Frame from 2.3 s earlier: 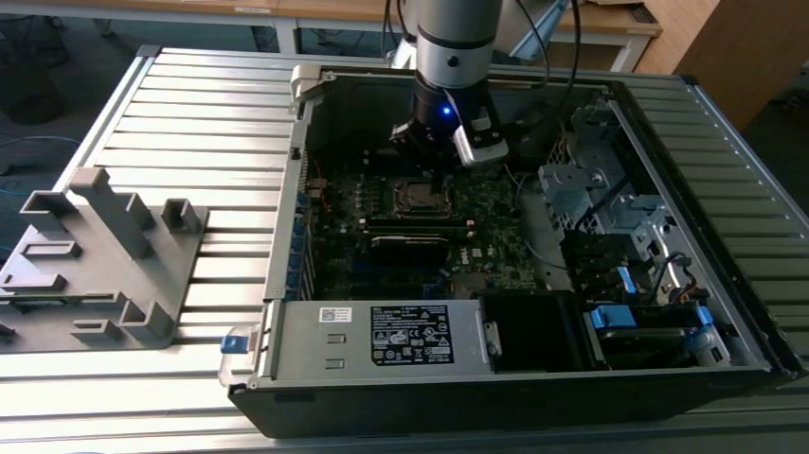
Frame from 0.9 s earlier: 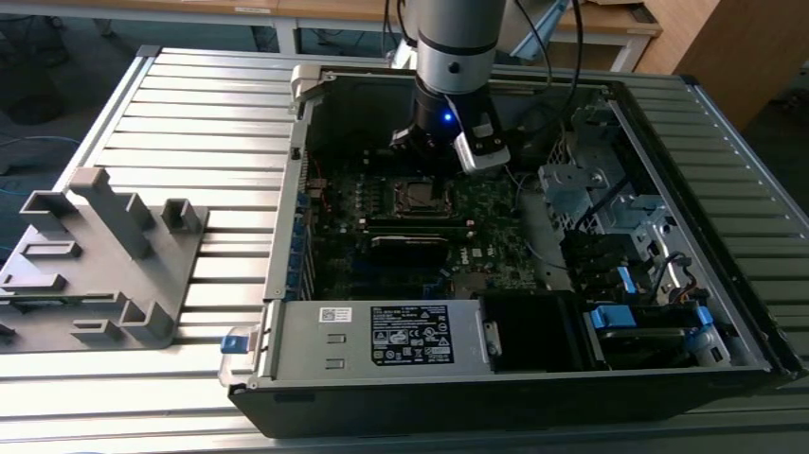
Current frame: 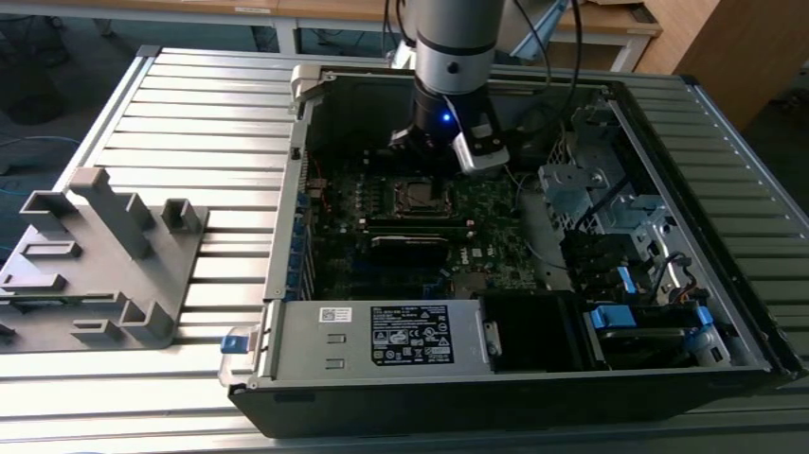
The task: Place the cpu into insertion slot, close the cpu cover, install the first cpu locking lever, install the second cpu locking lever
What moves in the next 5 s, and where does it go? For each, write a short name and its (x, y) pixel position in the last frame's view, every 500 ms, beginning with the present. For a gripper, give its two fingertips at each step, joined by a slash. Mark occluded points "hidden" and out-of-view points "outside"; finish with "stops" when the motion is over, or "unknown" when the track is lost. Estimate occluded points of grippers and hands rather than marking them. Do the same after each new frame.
gripper: (436, 197)/(436, 197) (432, 197)/(432, 197) (431, 199)/(431, 199) (430, 201)/(430, 201) (426, 202)/(426, 202) (421, 202)/(421, 202) stops

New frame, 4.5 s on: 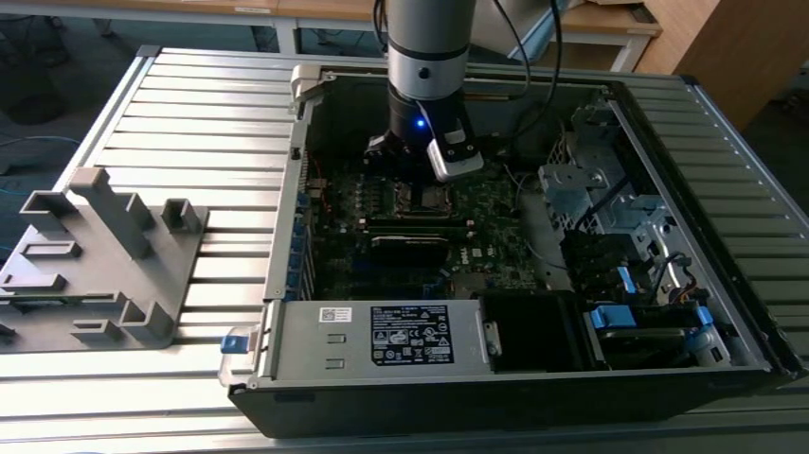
gripper: (416, 204)/(416, 204) (416, 204)/(416, 204) (415, 206)/(415, 206) (415, 206)/(415, 206) (415, 206)/(415, 206) (415, 207)/(415, 207) (413, 208)/(413, 208) (410, 209)/(410, 209) (405, 211)/(405, 211) (402, 215)/(402, 215) (401, 216)/(401, 216)

